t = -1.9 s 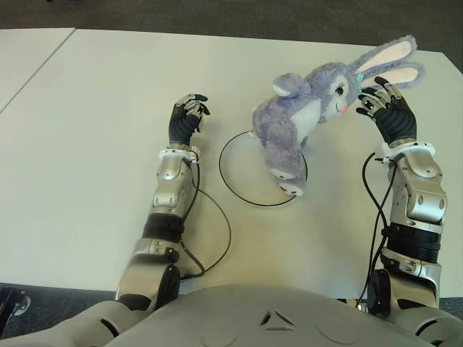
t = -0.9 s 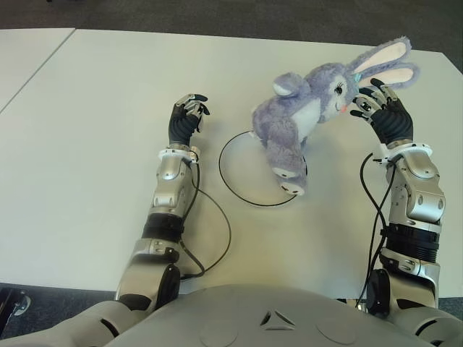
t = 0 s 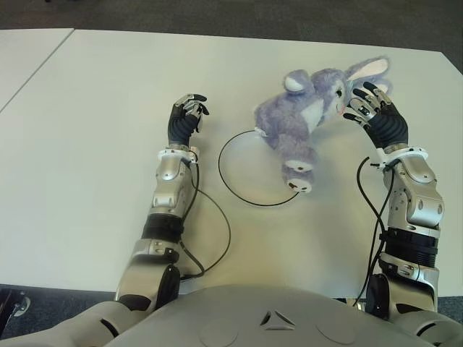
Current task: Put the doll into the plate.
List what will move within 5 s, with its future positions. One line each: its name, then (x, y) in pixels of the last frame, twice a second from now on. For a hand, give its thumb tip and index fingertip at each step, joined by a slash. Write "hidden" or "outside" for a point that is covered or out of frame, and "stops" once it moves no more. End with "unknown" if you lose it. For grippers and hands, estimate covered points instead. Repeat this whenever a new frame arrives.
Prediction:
purple plush rabbit doll: (307, 114) (300, 114) (293, 107) (289, 102) (289, 102) (289, 102) (289, 102) (289, 102) (289, 102) (289, 102) (288, 98)
right robot hand: (352, 102)/(364, 85) (356, 95)/(348, 82) (354, 93)/(339, 80) (347, 95)/(338, 75) (339, 99)/(346, 66) (337, 106)/(347, 62) (328, 110)/(330, 66) (322, 117)/(321, 78) (320, 118)/(316, 82) (318, 118)/(312, 86) (318, 111)/(314, 83)

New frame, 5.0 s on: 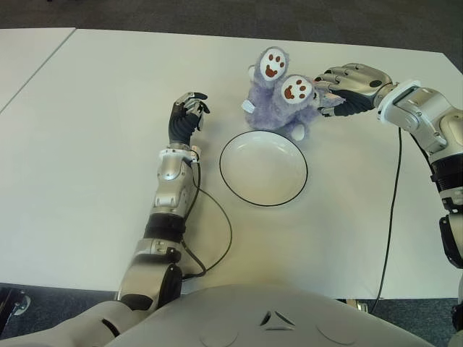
purple plush rabbit doll: (288, 98) (287, 95) (289, 99) (289, 101) (289, 101) (289, 101) (286, 101) (282, 100) (281, 98) (288, 98) (297, 89)
left robot hand: (200, 103)/(207, 97) (199, 102)/(205, 96) (200, 102)/(206, 96) (200, 102)/(206, 96) (200, 101)/(206, 96) (199, 101)/(206, 95) (196, 101)/(203, 95) (192, 100)/(199, 93) stops
right robot hand: (318, 111)/(314, 83) (319, 101)/(314, 77) (319, 90)/(314, 65) (318, 85)/(312, 59) (311, 86)/(305, 64) (304, 89)/(297, 71) (296, 93)/(288, 80) (289, 97)/(281, 85) (287, 100)/(279, 88) (287, 105)/(279, 89) (294, 107)/(289, 86)

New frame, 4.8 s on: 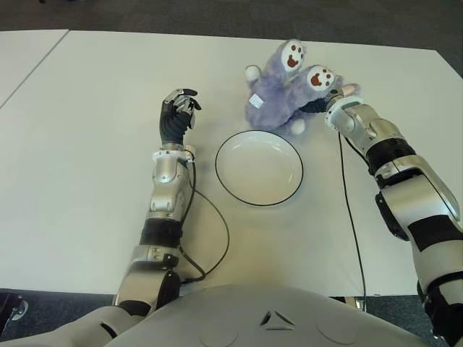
purple plush rabbit doll: (294, 91) (302, 85) (308, 82) (315, 87) (322, 105) (327, 118) (327, 118) (326, 117) (329, 118) (328, 115) (326, 114)
left robot hand: (190, 100)/(197, 93) (190, 100)/(197, 94) (190, 100)/(197, 95) (190, 102)/(197, 96) (191, 103)/(198, 97) (195, 105)/(202, 98) (200, 105)/(206, 98) (203, 103)/(209, 97) stops
right robot hand: (291, 108)/(286, 87) (299, 106)/(294, 84) (306, 105)/(301, 82) (316, 95)/(309, 78) (323, 83)/(314, 72) (323, 73)/(313, 66) (320, 61)/(309, 54) (322, 46)/(313, 40) (330, 61)/(319, 56) (359, 79)/(349, 72) (382, 101)/(374, 89)

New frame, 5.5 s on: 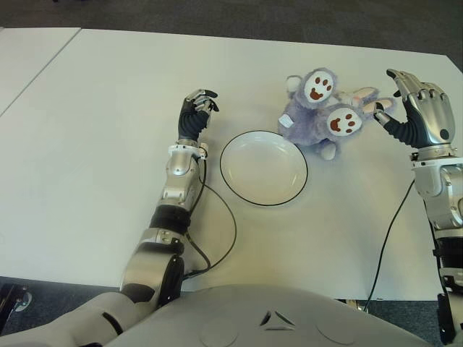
purple plush rabbit doll: (326, 114) (325, 114) (324, 114) (323, 114) (323, 114) (323, 114) (323, 114) (320, 114) (317, 114) (312, 111) (308, 108)
right robot hand: (377, 106)/(388, 72) (373, 117)/(380, 85) (370, 127)/(373, 99) (366, 134)/(365, 107) (361, 134)/(356, 106) (356, 134)/(347, 104) (349, 129)/(337, 98) (341, 127)/(328, 98) (332, 126)/(318, 98) (320, 125)/(310, 99) (307, 123)/(302, 100)

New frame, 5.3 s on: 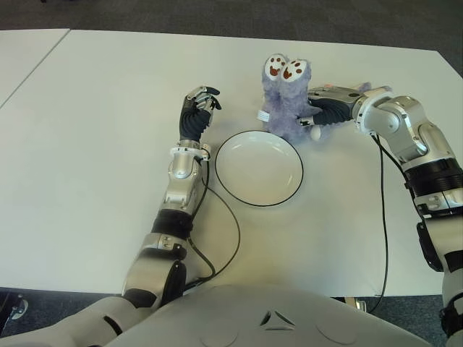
purple plush rabbit doll: (305, 106) (305, 103) (306, 103) (309, 99) (314, 97) (320, 97) (324, 98) (329, 96) (331, 86) (324, 72) (308, 67)
left robot hand: (212, 98)/(219, 93) (207, 98)/(215, 93) (206, 98)/(214, 92) (205, 97)/(213, 91) (203, 96)/(211, 90) (201, 96)/(208, 90) (200, 96)/(208, 91) (200, 98)/(208, 92) (202, 99)/(210, 94) (206, 100)/(214, 95) (209, 100)/(216, 95)
right robot hand: (299, 121)/(297, 100) (296, 116)/(295, 97) (297, 114)/(297, 96) (300, 111)/(299, 93) (304, 107)/(303, 89) (312, 103)/(309, 84) (318, 102)/(315, 82) (328, 99)/(326, 78) (339, 90)/(337, 69) (337, 80)/(338, 57) (323, 74)/(328, 49)

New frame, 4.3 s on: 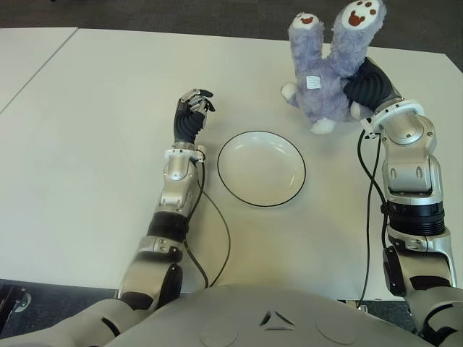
purple plush rabbit doll: (331, 74) (314, 69) (297, 64) (267, 75) (252, 96) (251, 118) (252, 129) (258, 133) (269, 137) (283, 139) (297, 141)
white plate with dark rim: (262, 168) (262, 168) (262, 168) (262, 168) (262, 168) (262, 168) (262, 168) (261, 167) (266, 165) (274, 165) (281, 164)
right robot hand: (342, 82)/(341, 60) (328, 76)/(332, 52) (313, 70)/(321, 45) (287, 79)/(294, 50) (273, 98)/(274, 68) (268, 121)/(262, 90) (266, 131)/(257, 101) (269, 135)/(258, 108) (276, 139)/(260, 117) (284, 144)/(262, 123) (293, 148)/(265, 129)

